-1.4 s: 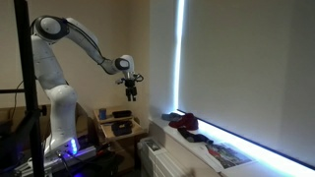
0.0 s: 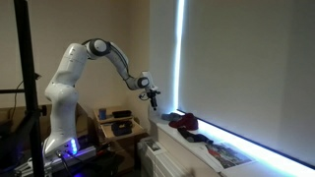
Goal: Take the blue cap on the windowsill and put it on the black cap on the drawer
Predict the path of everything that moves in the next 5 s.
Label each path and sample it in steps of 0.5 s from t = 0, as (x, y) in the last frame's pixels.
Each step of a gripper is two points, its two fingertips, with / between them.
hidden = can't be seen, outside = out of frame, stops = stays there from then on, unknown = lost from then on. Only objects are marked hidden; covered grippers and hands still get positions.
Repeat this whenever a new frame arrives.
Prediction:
blue cap: (172, 117) (172, 117) (172, 117) (172, 117) (173, 117) (174, 117) (176, 114) (179, 111) (181, 104) (178, 96) (169, 94)
gripper: (155, 110)/(156, 107) (165, 111)/(166, 106) (167, 110)/(169, 105) (169, 116)/(170, 110) (172, 117)/(173, 111) (173, 118)/(174, 114) (174, 117)/(175, 116) (177, 110)/(177, 110) (180, 99)/(180, 99) (178, 90)/(178, 90) (170, 88)/(169, 88)

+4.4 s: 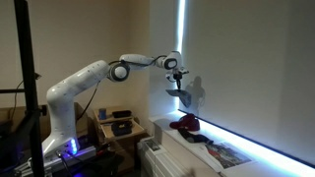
blue cap: (180, 97) (170, 94) (167, 94) (160, 98) (152, 103) (149, 103) (151, 96) (151, 87) (149, 85) (147, 91) (139, 94)
gripper: (179, 92)/(179, 92) (172, 88)/(171, 88) (168, 89)/(168, 89) (163, 99)/(162, 99) (153, 105)/(153, 104) (151, 97)/(150, 97) (152, 93)/(151, 93) (151, 78)/(150, 77) (148, 83)/(148, 83) (148, 85)/(147, 84) (146, 95)/(146, 95)

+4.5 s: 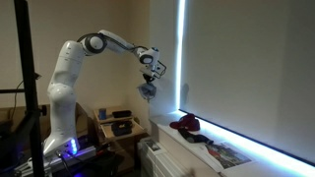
blue cap: (147, 91) (139, 95) (131, 98) (123, 102) (120, 107) (121, 111) (122, 111) (123, 112) (122, 112) (122, 112) (122, 114)
gripper: (148, 85)/(147, 84) (146, 96)/(145, 95) (139, 101)/(139, 101) (126, 98)/(125, 98) (123, 102)/(122, 102) (122, 106)/(122, 106) (124, 113)/(124, 113) (124, 106)/(123, 106) (123, 105)/(122, 105) (122, 106)/(122, 106) (124, 112)/(124, 112)

